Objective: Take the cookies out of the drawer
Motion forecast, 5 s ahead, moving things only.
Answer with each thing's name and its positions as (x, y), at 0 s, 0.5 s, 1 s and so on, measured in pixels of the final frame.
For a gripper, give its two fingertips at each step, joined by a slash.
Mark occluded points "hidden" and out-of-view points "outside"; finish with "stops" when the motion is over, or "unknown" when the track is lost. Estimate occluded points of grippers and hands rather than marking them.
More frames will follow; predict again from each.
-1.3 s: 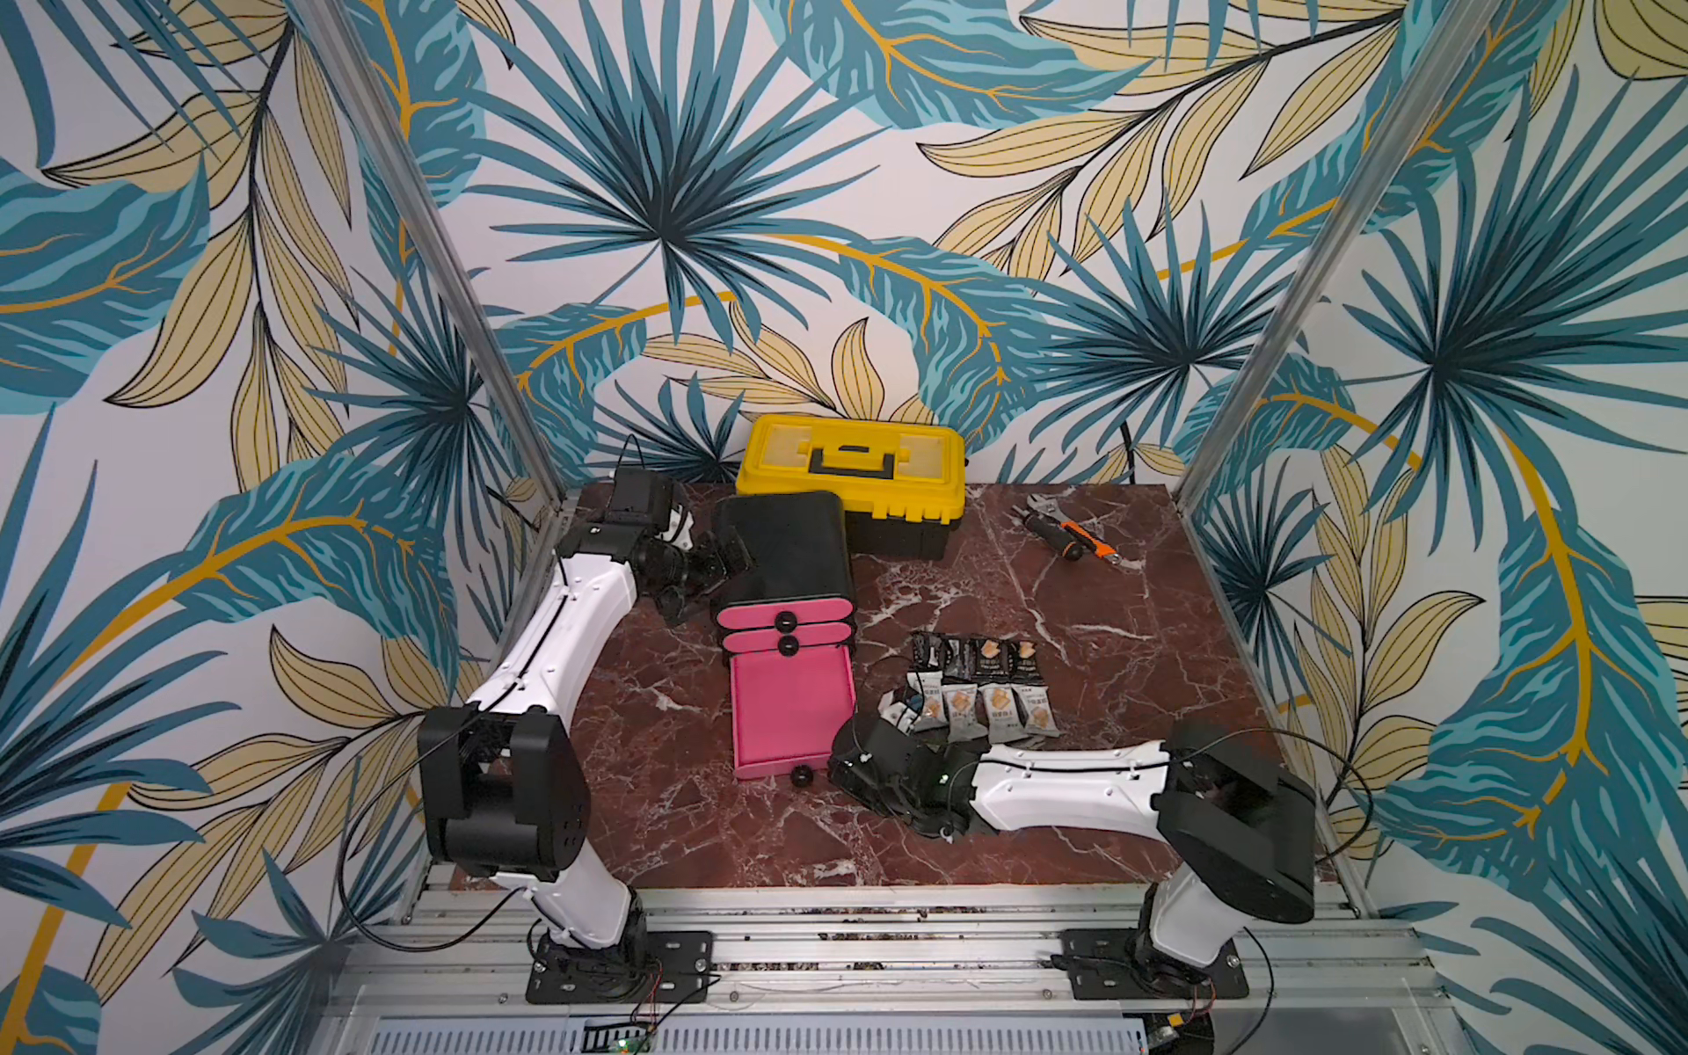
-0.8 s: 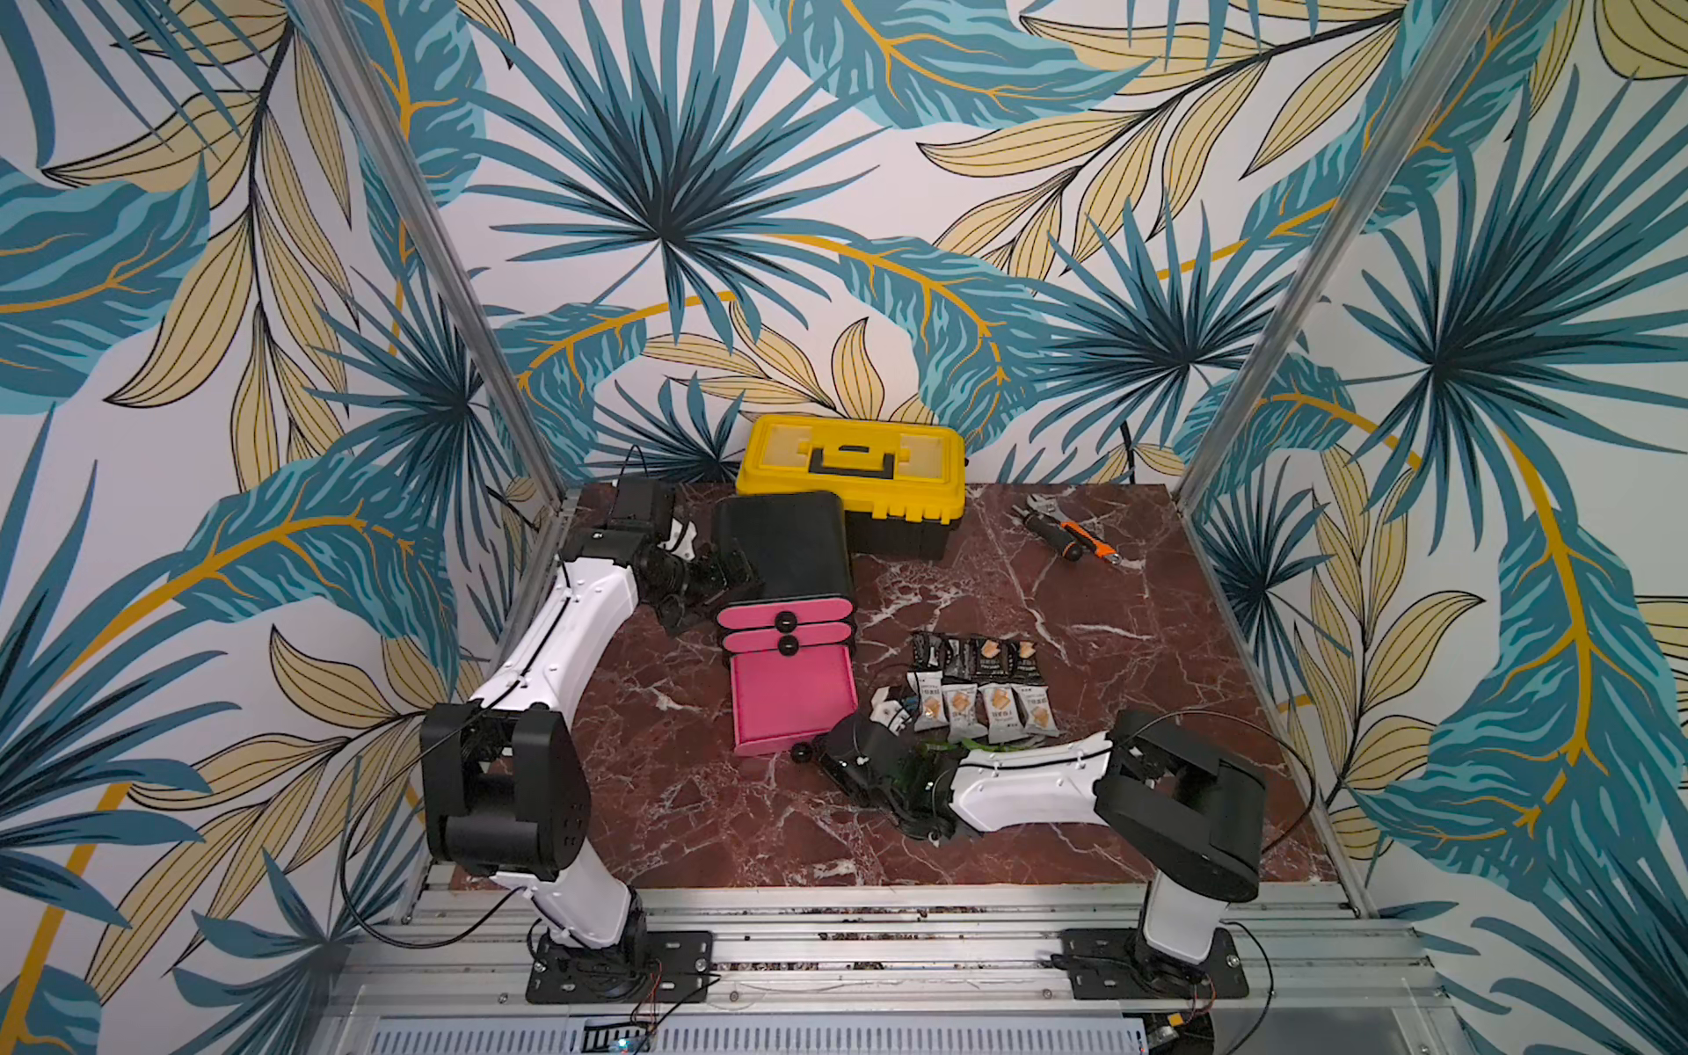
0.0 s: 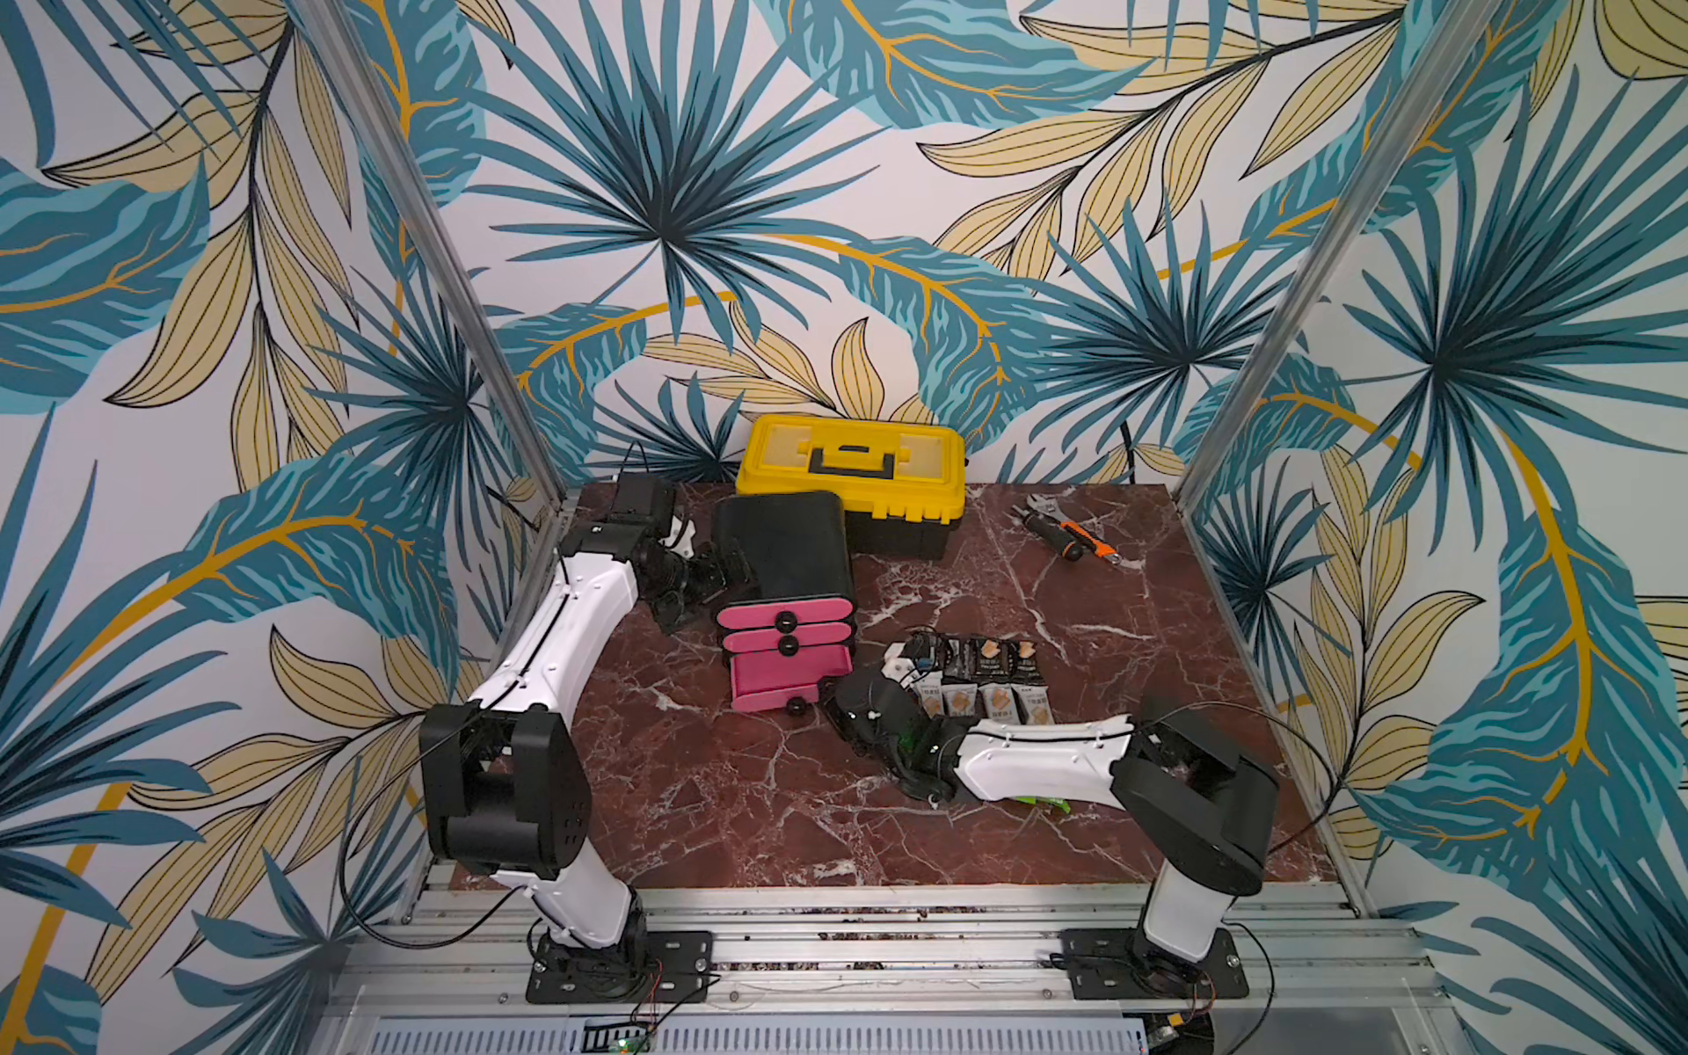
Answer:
pink drawer with black knob: (789, 654) (789, 654) (787, 637) (786, 624) stops
left gripper: (731, 549)/(723, 591) (731, 546)/(723, 588) (731, 548)/(723, 590) (724, 549)/(722, 591) (712, 550)/(720, 591) (637, 597)/(700, 609) (577, 636)/(680, 624) (582, 636)/(680, 626) (589, 643)/(684, 631) stops
right gripper: (820, 699)/(831, 678) (816, 704)/(829, 683) (797, 694)/(809, 678) (797, 685)/(808, 671) (806, 674)/(821, 657) (856, 640)/(897, 602) (944, 644)/(1024, 617) (1021, 610)/(1131, 621) (1045, 596)/(1146, 603) (1056, 606)/(1157, 614) (1071, 632)/(1169, 645)

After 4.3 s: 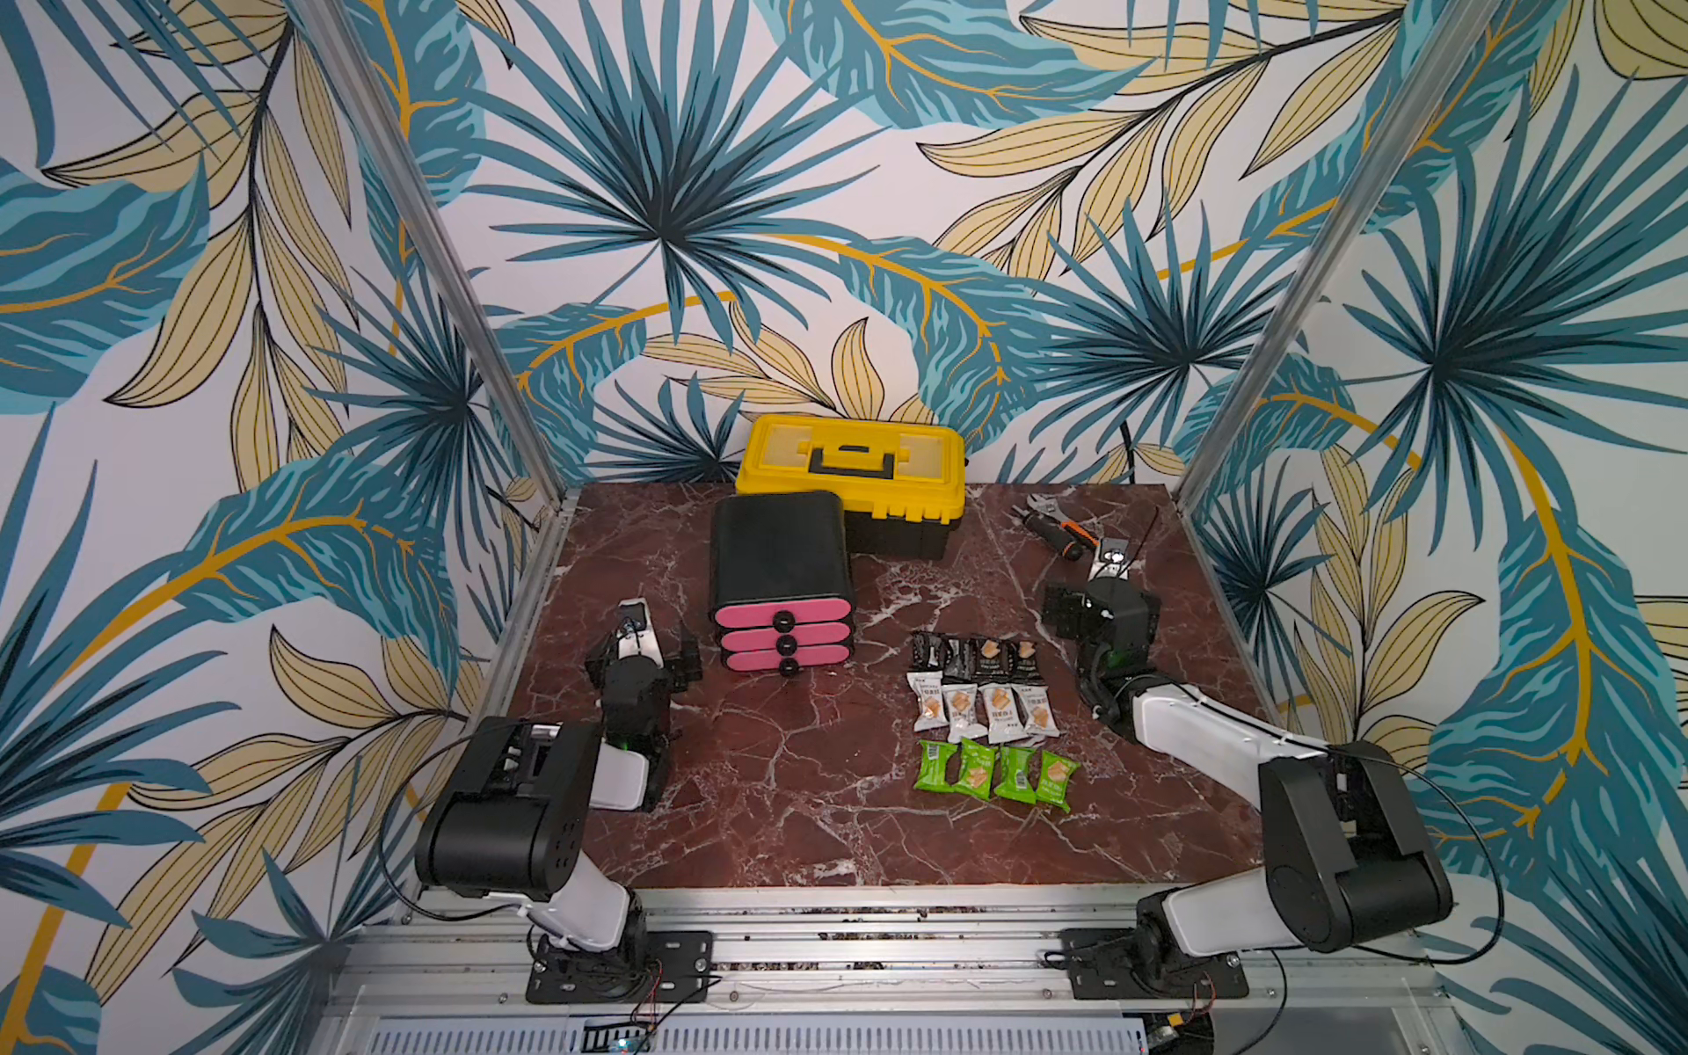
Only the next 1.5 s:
right gripper: (1050, 596)/(1153, 601) (1065, 622)/(1165, 632) (1074, 636)/(1172, 650) (1076, 636)/(1173, 651)

